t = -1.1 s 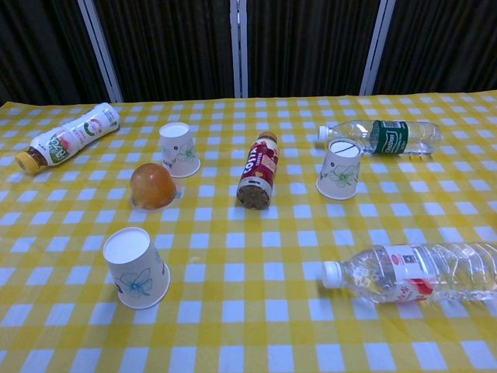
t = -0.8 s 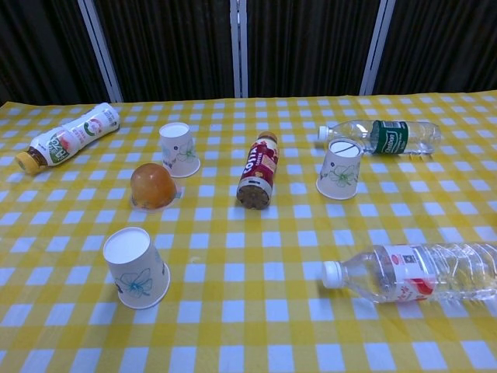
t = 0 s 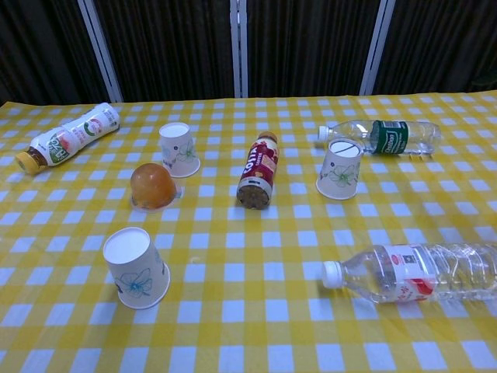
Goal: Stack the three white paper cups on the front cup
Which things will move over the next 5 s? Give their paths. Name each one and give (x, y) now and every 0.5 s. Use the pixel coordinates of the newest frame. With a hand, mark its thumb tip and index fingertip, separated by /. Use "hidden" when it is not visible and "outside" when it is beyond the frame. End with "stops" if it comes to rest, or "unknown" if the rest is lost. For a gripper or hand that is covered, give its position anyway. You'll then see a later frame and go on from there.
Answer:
white paper cup with black marking: (339, 169) (339, 169) (339, 169) (339, 168) (333, 138) (276, 137) (172, 164) (128, 196) (124, 224) (130, 252) (134, 260)
right robot hand: outside (393, 165)/(359, 108) (362, 172)/(326, 113) (350, 165)/(329, 137) (346, 134)/(321, 110) (295, 131)/(254, 104) (185, 157)/(140, 131) (137, 190)/(88, 167) (140, 218)/(73, 181) (161, 226)/(61, 162) (249, 174)/(147, 95)

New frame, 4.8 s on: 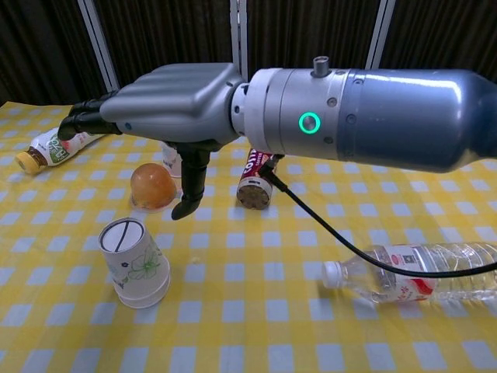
white paper cup with green flowers: (179, 150) (179, 150) (179, 150) (179, 150) (179, 150) (179, 150) (175, 138) (167, 116) (141, 106) (99, 163) (98, 198)
left robot hand: outside outside outside (67, 134)/(106, 54) (153, 146)/(185, 97) (169, 148)/(194, 113) (168, 138)/(185, 109) (158, 116)/(171, 84) (122, 107)/(145, 69) (68, 164)/(109, 124) (65, 200)/(110, 161)
right robot hand: (174, 216)/(62, 138) (304, 144)/(208, 64) outside outside outside outside outside outside outside outside outside

